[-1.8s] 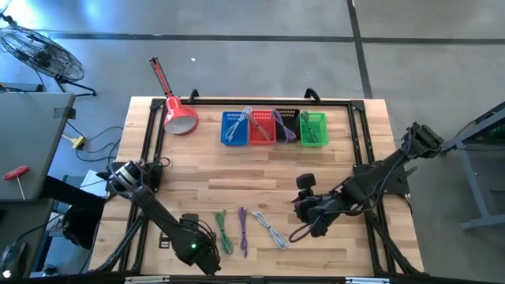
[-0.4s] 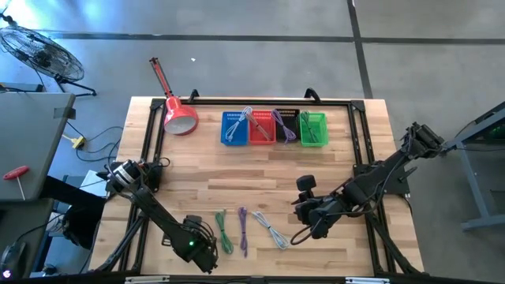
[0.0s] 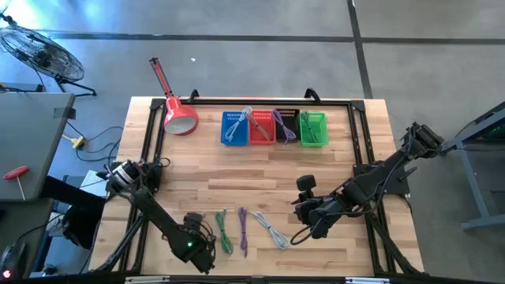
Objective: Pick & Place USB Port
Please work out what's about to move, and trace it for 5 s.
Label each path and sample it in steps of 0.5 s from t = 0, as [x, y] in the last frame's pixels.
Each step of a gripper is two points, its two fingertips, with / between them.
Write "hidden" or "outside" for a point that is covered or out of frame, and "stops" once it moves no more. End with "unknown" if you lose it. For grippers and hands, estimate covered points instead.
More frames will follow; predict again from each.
pink coiled USB cable: [198, 226] [213, 184] [216, 171] [219, 173] [238, 178] [252, 178] [254, 178] [255, 180] [257, 181] stops
robot's left gripper: [194, 232]/[194, 232] [217, 183]/[217, 183] [215, 173]/[215, 173] [213, 169]/[213, 169] [236, 180]/[236, 180] [248, 176]/[248, 176] stops
robot's right gripper: [294, 212]/[292, 205] [274, 207]/[273, 200] [258, 203]/[256, 195] [252, 191]/[250, 183] [252, 192]/[249, 183] [255, 197]/[252, 189] [254, 178]/[255, 170] [252, 185]/[252, 176] [250, 181]/[249, 177] [250, 178]/[250, 178] [252, 174]/[252, 173]

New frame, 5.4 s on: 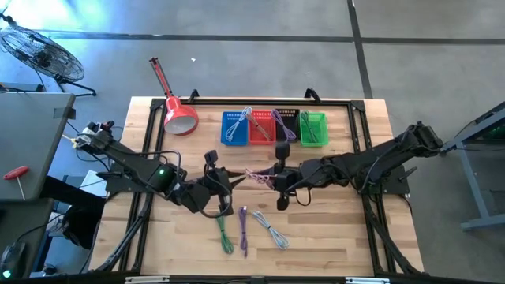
pink coiled USB cable: [261, 178] [264, 151] [264, 139] [263, 132] [262, 126] [261, 125] [262, 127] stops
robot's left gripper: [245, 173]/[246, 176] [246, 176]/[247, 179] [246, 178]/[247, 181] [245, 177]/[246, 179] [243, 167]/[245, 178] [243, 168]/[245, 178] [243, 167]/[245, 178] [242, 167]/[244, 178] [237, 167]/[238, 178] [229, 184]/[225, 194] [237, 196]/[231, 204]
robot's right gripper: [254, 176]/[254, 176] [258, 152]/[258, 151] [263, 119]/[263, 118] [261, 121]/[261, 120] [265, 114]/[265, 114] [264, 123]/[265, 123] [266, 130]/[266, 129] [265, 131]/[267, 127] [261, 138]/[262, 130] [269, 180]/[266, 171] [274, 205]/[271, 196]

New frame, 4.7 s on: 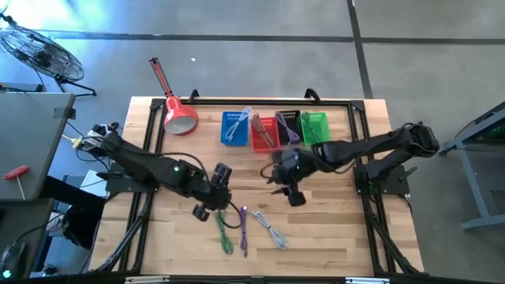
purple coiled USB cable: [243, 231] [243, 231] [243, 231] [243, 231] [243, 231] [243, 231] [244, 231] [249, 224] [257, 209] [249, 194] [247, 184]
robot's left gripper: [230, 190]/[226, 199] [240, 204]/[233, 210] [243, 218]/[235, 222] [245, 221]/[237, 224] [246, 226]/[237, 228] [248, 221]/[240, 223] [245, 221]/[242, 222] [249, 209]/[249, 209] [252, 195]/[252, 195] [247, 190]/[247, 190] [244, 178]/[244, 178]
robot's right gripper: [271, 193]/[268, 184] [278, 215]/[275, 205] [283, 229]/[281, 219] [283, 234]/[281, 223] [282, 235]/[281, 224] [281, 235]/[279, 224] [280, 233]/[279, 222] [280, 233]/[279, 221] [278, 223]/[277, 212] [284, 176]/[291, 168] [263, 195]/[266, 183]

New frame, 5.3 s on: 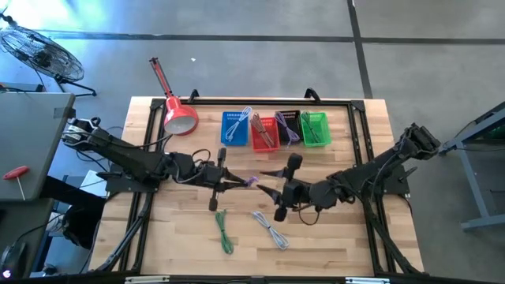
purple coiled USB cable: [251, 181] [256, 185] [254, 181] [264, 163] [278, 140] [288, 129] [290, 133] stops
robot's left gripper: [248, 183]/[248, 183] [251, 188]/[251, 188] [251, 185]/[251, 188] [249, 167]/[250, 179] [244, 160]/[246, 173] [242, 161]/[244, 174] stops
robot's right gripper: [258, 185]/[260, 174] [248, 189]/[248, 177] [249, 179]/[249, 178] [267, 168]/[267, 167] [293, 121]/[294, 121] [284, 117]/[285, 116] [278, 121]/[278, 121] [276, 119]/[276, 119] [281, 125]/[281, 124] [284, 128]/[285, 127] [277, 130]/[281, 125]

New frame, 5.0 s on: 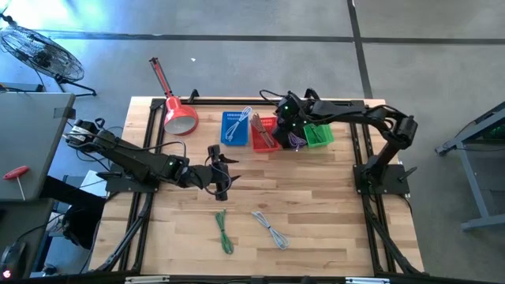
green coiled USB cable: [223, 232] [223, 232] [223, 232] [223, 232] [223, 232] [228, 228] [241, 217] [253, 206] [264, 200] [273, 202] [282, 204]
robot's left gripper: [239, 162]/[241, 175] [222, 182]/[218, 193] [218, 215]/[210, 225] [221, 226]/[214, 236] [225, 231]/[217, 239] [230, 225]/[223, 234] [236, 218]/[235, 219] [247, 207]/[247, 207] [259, 195]/[259, 195] [274, 203]/[274, 203] [278, 203]/[278, 203]
robot's right gripper: [277, 130]/[281, 125] [267, 161]/[267, 153] [265, 194]/[263, 185] [271, 224]/[269, 213] [276, 239]/[272, 228] [276, 245]/[273, 233] [276, 245]/[273, 233] [277, 246]/[274, 233] [277, 224]/[279, 213] [290, 226]/[292, 217] [285, 240]/[286, 224]

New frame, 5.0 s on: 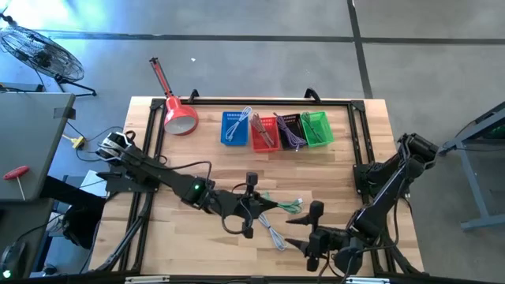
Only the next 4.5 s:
green coiled USB cable: [282, 204] [280, 208] [279, 210] [279, 211] [279, 211] [282, 208] [310, 169] [317, 126] [314, 125] [316, 129]
robot's left gripper: [278, 203]/[278, 203] [275, 210]/[275, 210] [275, 212]/[275, 212] [274, 212]/[274, 212] [273, 210]/[273, 210] [272, 196]/[272, 208] [252, 184]/[254, 197] [226, 169]/[230, 180] stops
robot's right gripper: [285, 240]/[286, 224] [283, 221]/[288, 206] [272, 224]/[275, 208] [275, 225]/[276, 213] [276, 216]/[276, 215] [278, 211]/[278, 211] [305, 169]/[305, 168] [324, 126]/[324, 125] [315, 116]/[315, 115] [311, 127]/[311, 127]

